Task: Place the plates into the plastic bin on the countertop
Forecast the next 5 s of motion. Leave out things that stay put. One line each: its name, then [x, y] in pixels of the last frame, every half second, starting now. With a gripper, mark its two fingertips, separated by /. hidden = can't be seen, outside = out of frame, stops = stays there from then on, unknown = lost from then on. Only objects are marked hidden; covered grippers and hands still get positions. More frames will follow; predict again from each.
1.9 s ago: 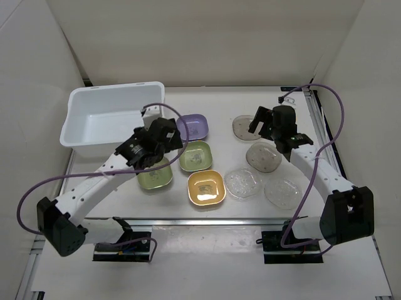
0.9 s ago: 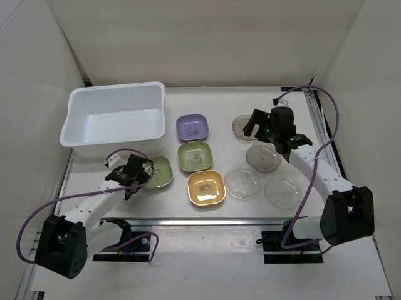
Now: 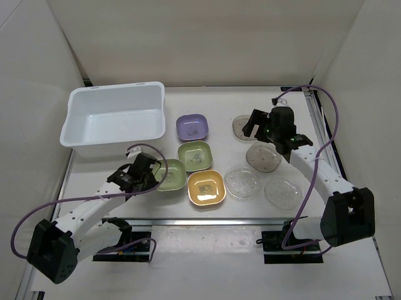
green square plate: [169, 174] [166, 115] [136, 104] [142, 115] [140, 118] stops
yellow square plate: [206, 188] [206, 188] [206, 188] [206, 188] [206, 188] [206, 188] [206, 188] [201, 190] [172, 127] [144, 107] [141, 115]
robot's left gripper: [153, 183]/[153, 183] [161, 123]/[161, 123] [120, 113]/[120, 113] [126, 118]/[130, 116] [118, 104]/[137, 96] [176, 163]/[197, 163] [183, 192]/[196, 192] [187, 189]/[187, 189] [172, 132]/[172, 132] [121, 109]/[121, 109] [127, 118]/[127, 118]
robot's right gripper: [244, 129]/[262, 133] [244, 129]/[263, 132] [241, 133]/[260, 136] [234, 132]/[254, 133] [237, 134]/[257, 136] [253, 139]/[273, 146] [251, 144]/[271, 152] [252, 143]/[272, 151] [249, 140]/[269, 146] [244, 128]/[263, 134] [240, 122]/[259, 128]

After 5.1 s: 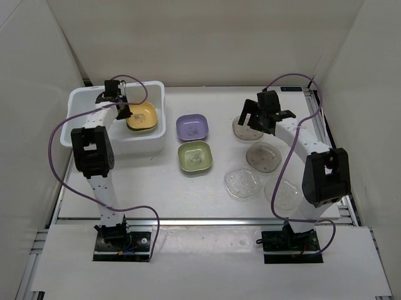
green square plate: [195, 156] [195, 156] [195, 156] [195, 157] [197, 150] [199, 129] [141, 107] [142, 116] stops
robot's left gripper: [126, 117]/[128, 117] [116, 110]/[133, 105] [166, 133]/[186, 133] [173, 166]/[190, 165] [185, 159]/[185, 159] [178, 128]/[178, 128] [124, 117]/[124, 117] [125, 120]/[128, 119] [116, 109]/[134, 104] [184, 129]/[204, 128] [185, 153]/[200, 143]
robot's right gripper: [240, 122]/[258, 128] [236, 124]/[255, 128] [237, 132]/[257, 136] [239, 141]/[258, 145] [241, 141]/[261, 146] [242, 139]/[262, 144] [236, 128]/[255, 133] [228, 126]/[247, 130] [225, 124]/[244, 127] [242, 130]/[262, 136] [247, 138]/[266, 145]

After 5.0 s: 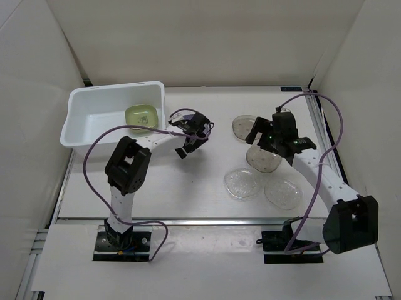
purple square plate: [192, 127] [192, 127] [193, 127] [203, 121] [204, 114] [138, 107] [141, 116] stops
smoky glass plate: [248, 127] [248, 127] [248, 127] [248, 127] [248, 127] [248, 127] [248, 127] [247, 127] [242, 123] [237, 120] [228, 118]
robot's left gripper: [185, 153]/[200, 143] [183, 148]/[192, 135] [181, 143]/[187, 133] [188, 139]/[188, 139] [188, 113]/[188, 113] [118, 119]/[118, 119] [124, 124]/[127, 121] [111, 113]/[127, 102] [152, 108]/[171, 105] [166, 113]/[186, 112] [183, 120]/[201, 120]
robot's right gripper: [247, 138]/[266, 145] [249, 137]/[269, 144] [250, 137]/[269, 144] [250, 138]/[270, 145] [251, 138]/[271, 144] [248, 131]/[268, 137] [249, 127]/[268, 133] [256, 128]/[273, 133] [255, 128]/[265, 131] [253, 127]/[253, 127] [243, 120]/[243, 120]

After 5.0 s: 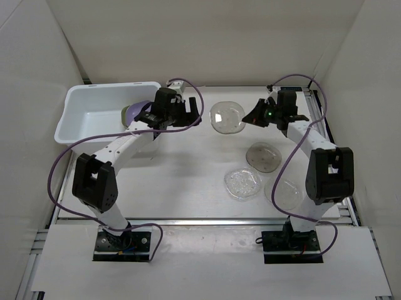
smoky glass plate: [228, 118] [216, 121] [192, 99] [100, 99] [100, 122] stops
smoky glass plate: [264, 157] [264, 157] [264, 157] [264, 157] [264, 157] [264, 157] [264, 157] [262, 156] [248, 148] [231, 138] [225, 139]
robot's left gripper: [183, 120]/[201, 120] [201, 123]/[201, 123] [180, 104]/[180, 104] [88, 111]/[88, 111] [91, 133]/[91, 133] [94, 134]/[95, 130] [88, 132]/[94, 114] [127, 106]/[144, 96] [186, 124]/[201, 126] [213, 136]/[219, 138] [213, 134]/[216, 135]
robot's right gripper: [243, 120]/[243, 120] [232, 124]/[232, 124] [226, 119]/[234, 121] [227, 115]/[241, 118] [241, 121]/[256, 127] [255, 133]/[271, 142] [271, 151]/[287, 163] [270, 153]/[277, 158] [266, 152]/[266, 152] [247, 138]/[247, 138] [242, 136]/[242, 136]

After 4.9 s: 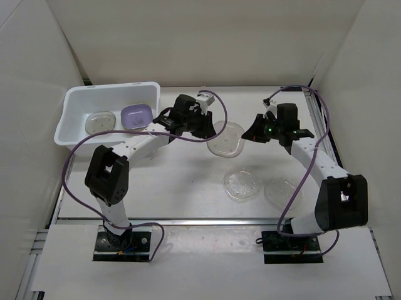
smoky glass plate: [226, 139] [197, 131] [125, 114] [96, 116] [96, 120] [100, 122] stops
clear glass plate: [241, 184] [241, 184] [241, 184] [241, 184] [241, 184] [241, 184] [241, 184] [235, 179] [228, 155] [220, 154] [205, 137]
robot's left gripper: [213, 134]/[216, 135] [207, 127]/[207, 127] [99, 101]/[100, 101] [89, 126]/[89, 126] [92, 130]/[92, 130] [90, 130]/[88, 111] [112, 105]/[124, 90] [168, 122]/[184, 122] [191, 147]/[206, 149] [206, 150]/[209, 150] [193, 136]/[193, 136]
robot's right gripper: [242, 136]/[242, 136] [232, 129]/[246, 132] [236, 118]/[251, 123] [242, 117]/[256, 124] [249, 118]/[264, 126] [250, 138]/[266, 146] [246, 168]/[261, 174] [248, 177]/[249, 177] [243, 154]/[243, 154] [235, 152]/[235, 152] [224, 142]/[239, 144]

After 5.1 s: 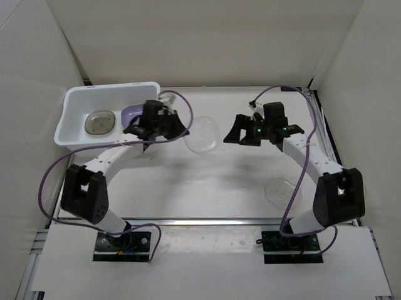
clear glass plate: [202, 135] [97, 109] [96, 121] [98, 122] stops
clear glass plate: [283, 193] [283, 193] [283, 193] [283, 193] [283, 193] [283, 193] [279, 186] [270, 171] [252, 144] [224, 129] [194, 104]
robot's left gripper: [188, 132]/[188, 132] [86, 114]/[86, 114] [84, 127]/[84, 127] [85, 137]/[88, 123] [85, 114]/[95, 96] [117, 100]/[134, 89] [128, 95]/[146, 87] [168, 103]/[185, 103] [210, 130]/[224, 134] [220, 136]/[221, 136] [188, 111]/[188, 111]
robot's right gripper: [224, 140]/[239, 142] [234, 130]/[249, 136] [237, 124]/[252, 132] [246, 126]/[262, 135] [285, 161]/[299, 178] [293, 187]/[302, 208] [284, 196]/[292, 213] [280, 184]/[280, 184] [264, 152]/[264, 152] [246, 146]/[246, 146] [236, 126]/[249, 134]

